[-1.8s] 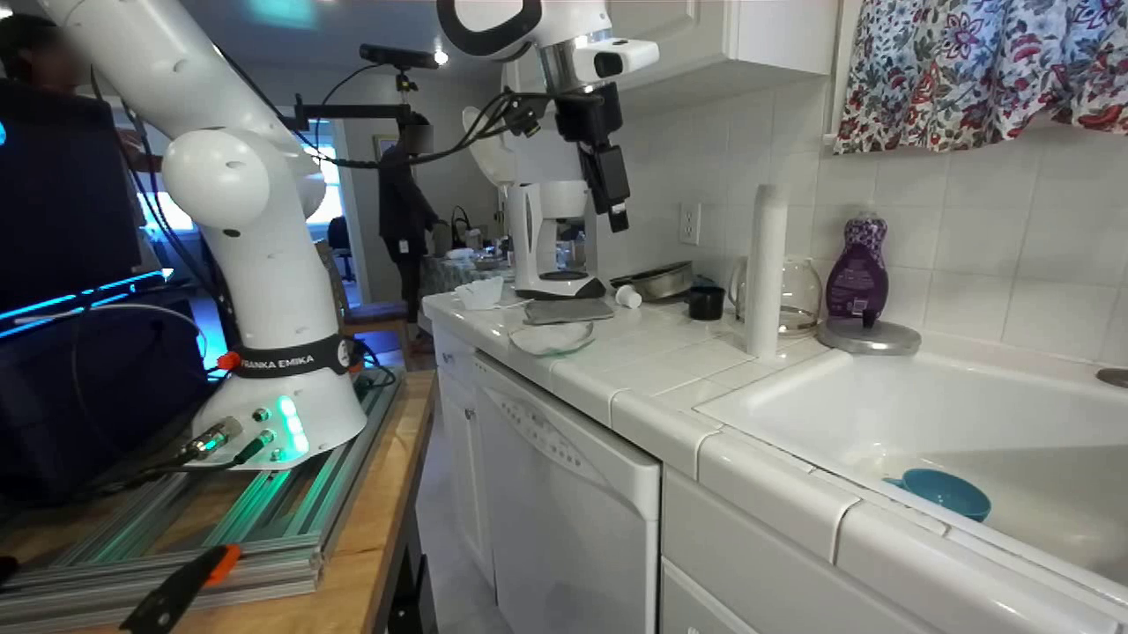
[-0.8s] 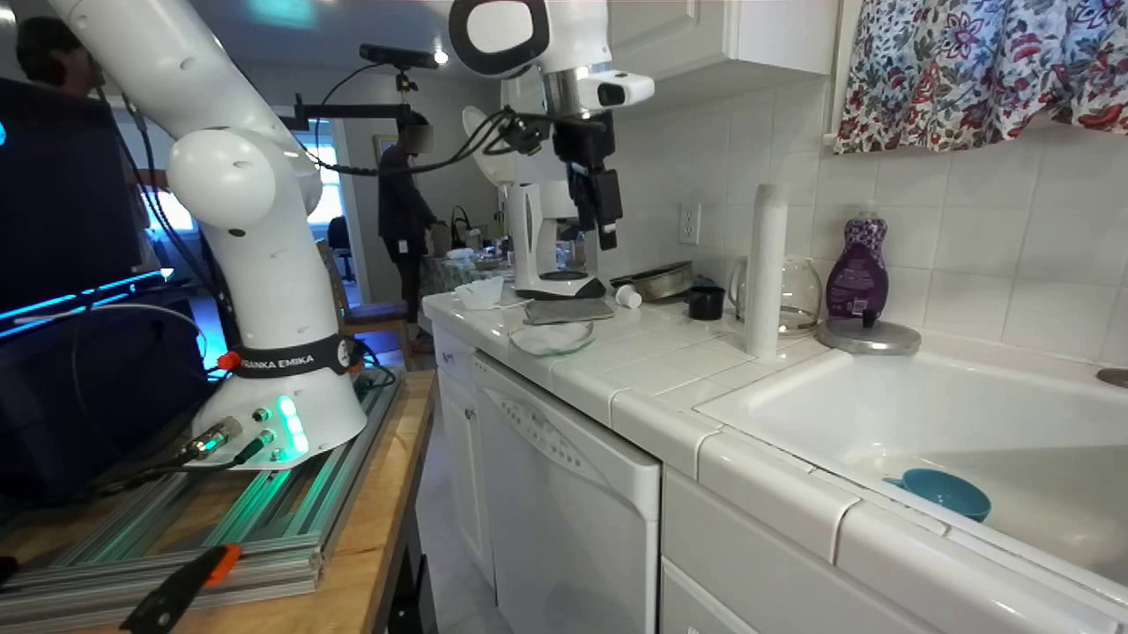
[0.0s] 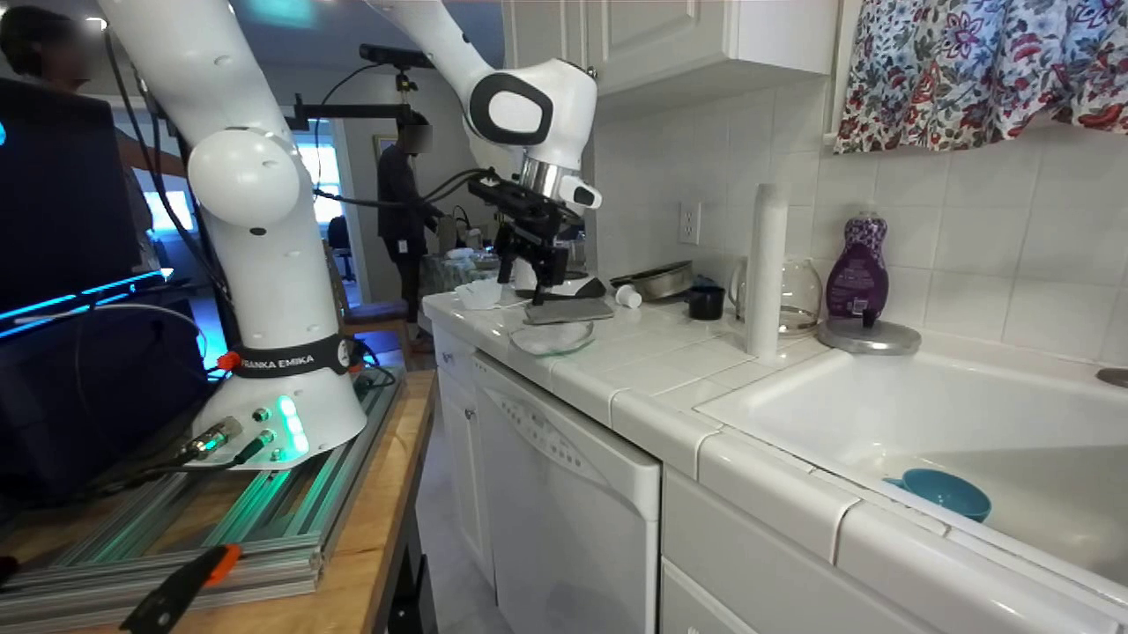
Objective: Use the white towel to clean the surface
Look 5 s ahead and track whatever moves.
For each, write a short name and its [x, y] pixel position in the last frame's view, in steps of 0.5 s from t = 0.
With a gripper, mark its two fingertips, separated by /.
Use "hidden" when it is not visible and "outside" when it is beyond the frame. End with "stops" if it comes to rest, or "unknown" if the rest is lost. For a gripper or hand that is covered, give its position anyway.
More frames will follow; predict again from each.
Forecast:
white towel with green trim: [552, 336] [552, 336] [552, 336] [552, 336] [552, 336] [552, 336] [554, 337] [558, 338] [566, 340] [614, 344] [631, 326]
gripper: [537, 305]/[506, 285] [540, 335]/[506, 314] [558, 337]/[523, 318] [576, 326]/[542, 311] [576, 327]/[542, 312] [564, 333]/[536, 318] [565, 342]/[541, 330] [562, 344]/[552, 340] [569, 344]/[566, 343] [618, 349]/[615, 347] [630, 332]/[627, 331]

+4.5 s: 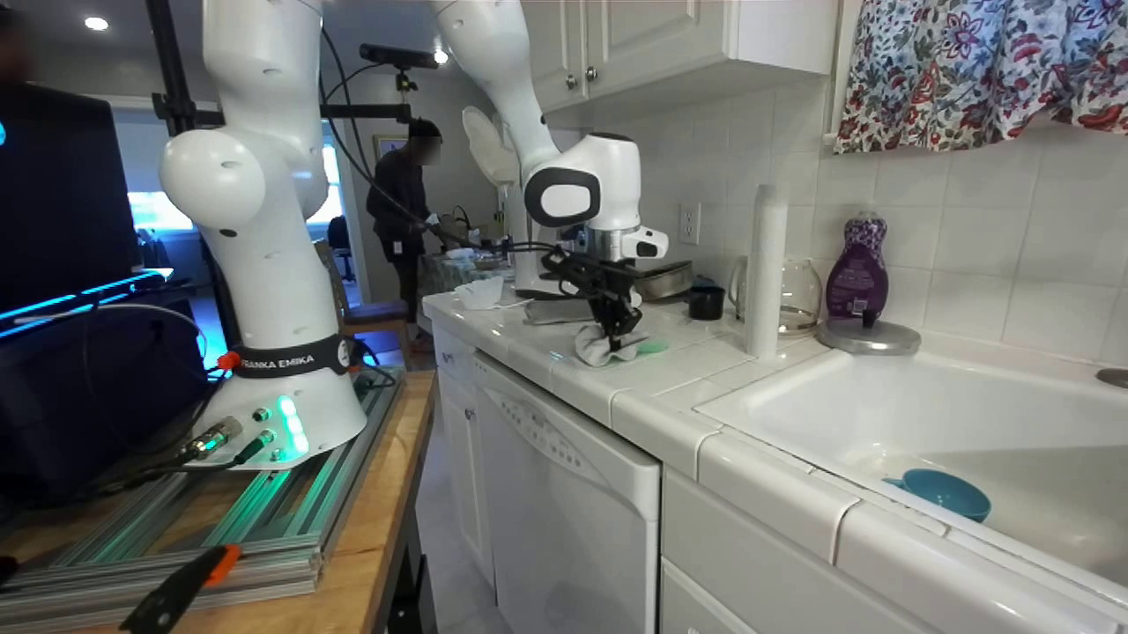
white towel with green trim: [613, 345] [630, 327] [637, 332] [643, 338] [653, 340] [658, 339] [655, 331] [640, 324] [638, 321] [662, 336] [670, 360]
gripper: [615, 350]/[612, 348] [631, 333]/[627, 331] [630, 330]/[626, 329] [642, 341]/[638, 339] [655, 345]/[652, 343] [660, 345]/[657, 342] [659, 336]/[655, 334] [637, 326]/[633, 324] [634, 325]/[630, 324] [666, 341]/[662, 340] [669, 364]/[666, 362]

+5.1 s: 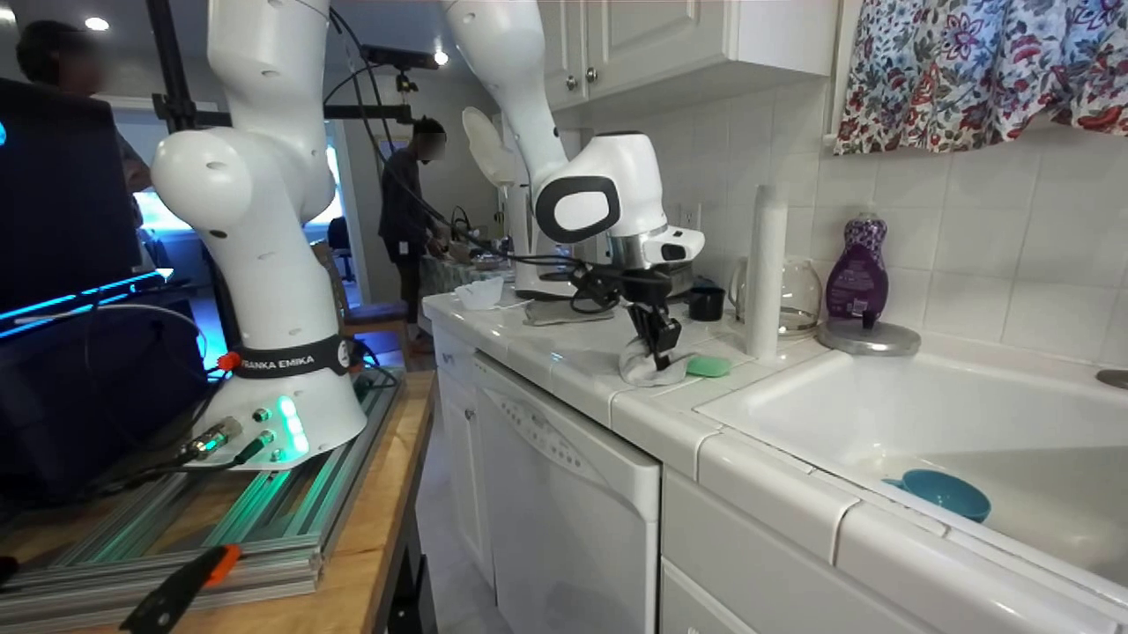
white towel with green trim: [666, 365] [640, 345] [612, 321] [603, 319] [596, 317] [587, 323] [592, 337] [601, 347] [612, 354] [622, 361] [649, 366]
gripper: [663, 367]/[660, 365] [637, 350]/[633, 348] [609, 328]/[605, 327] [593, 324]/[589, 323] [591, 326]/[586, 325] [587, 327]/[584, 326] [588, 340]/[586, 339] [603, 349]/[602, 347] [616, 356]/[614, 354] [624, 361]/[623, 359] [656, 384]/[657, 382]

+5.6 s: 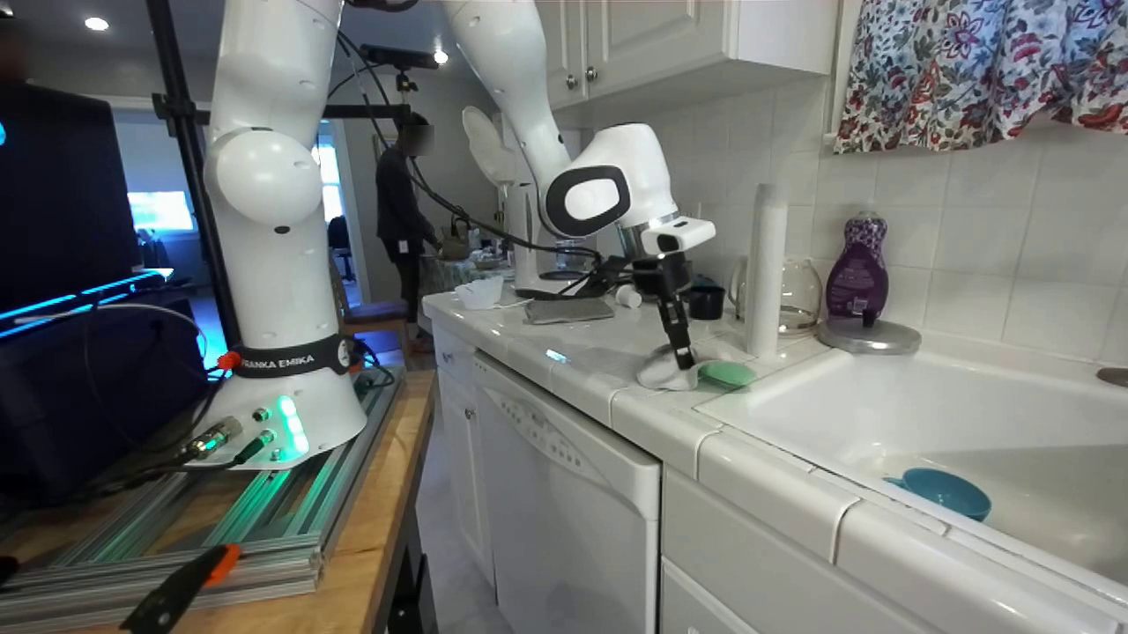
white towel with green trim: [686, 370] [672, 350] [659, 330] [657, 319] [676, 326] [695, 332] [670, 336] [668, 349] [689, 356] [689, 353] [698, 348]
gripper: [687, 366]/[686, 364] [655, 345]/[653, 344] [637, 327]/[634, 326] [663, 324]/[659, 323] [688, 330]/[684, 329] [694, 338]/[691, 336] [661, 343]/[659, 340] [658, 354]/[657, 351] [677, 361]/[675, 358] [677, 356]/[674, 355] [687, 352]/[684, 352]

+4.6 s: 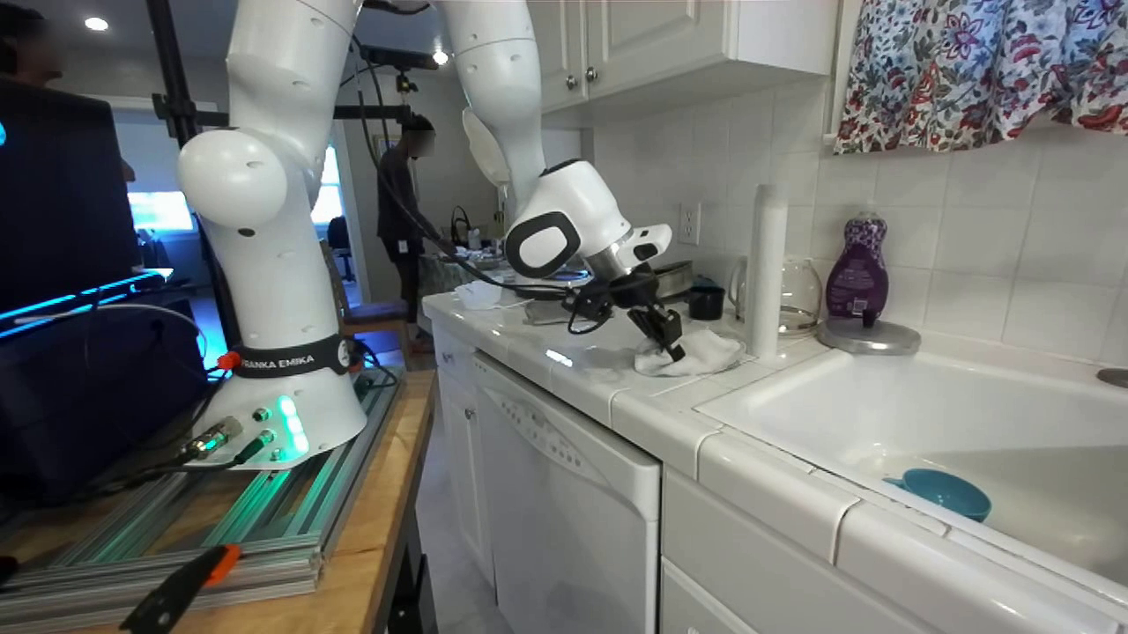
white towel with green trim: [689, 352] [699, 346] [682, 329] [699, 330] [715, 331] [720, 328] [702, 319] [653, 320] [629, 327] [642, 344] [656, 361]
gripper: [678, 357]/[675, 356] [688, 348]/[685, 347] [677, 332]/[673, 332] [704, 331]/[700, 331] [729, 332]/[725, 332] [737, 334]/[733, 334] [699, 323]/[695, 322] [624, 316]/[621, 315] [640, 330]/[636, 329] [659, 348]/[656, 346] [647, 383]/[646, 381]

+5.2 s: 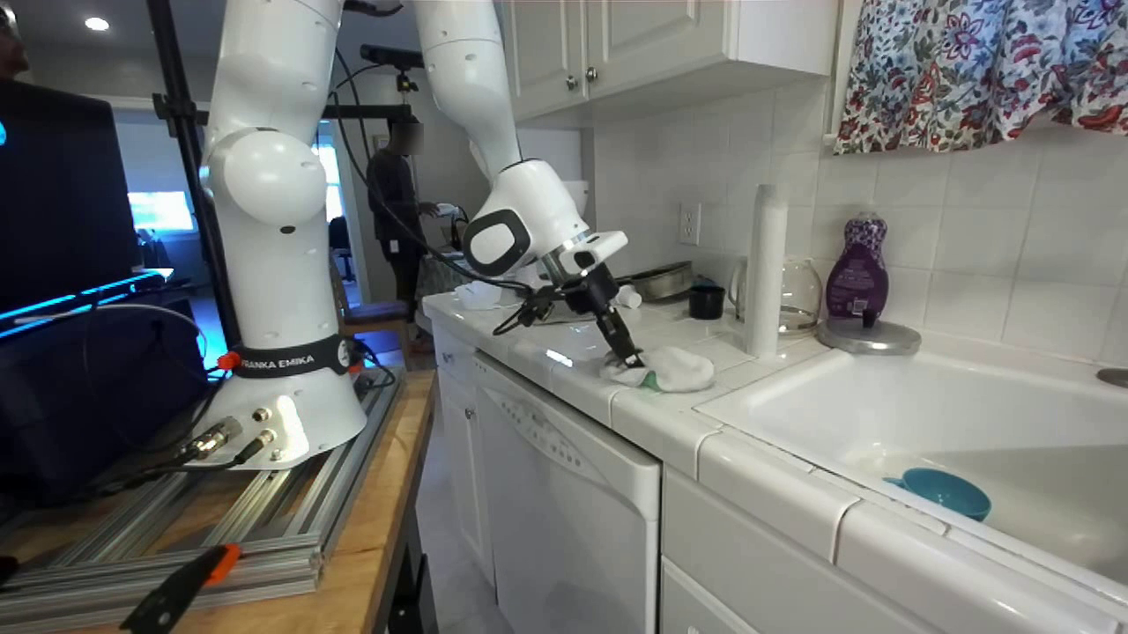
white towel with green trim: [661, 368] [615, 336] [583, 322] [590, 334] [627, 362] [657, 373] [661, 351] [651, 330] [639, 321] [624, 322] [615, 322]
gripper: [641, 374]/[640, 372] [603, 336]/[601, 335] [562, 322]/[559, 321] [583, 339]/[581, 338] [622, 372]/[620, 370] [653, 390]/[653, 388] [650, 352]/[647, 351] [642, 323]/[639, 322] [630, 319]/[627, 319] [621, 322]/[608, 321] [637, 298]/[605, 294]

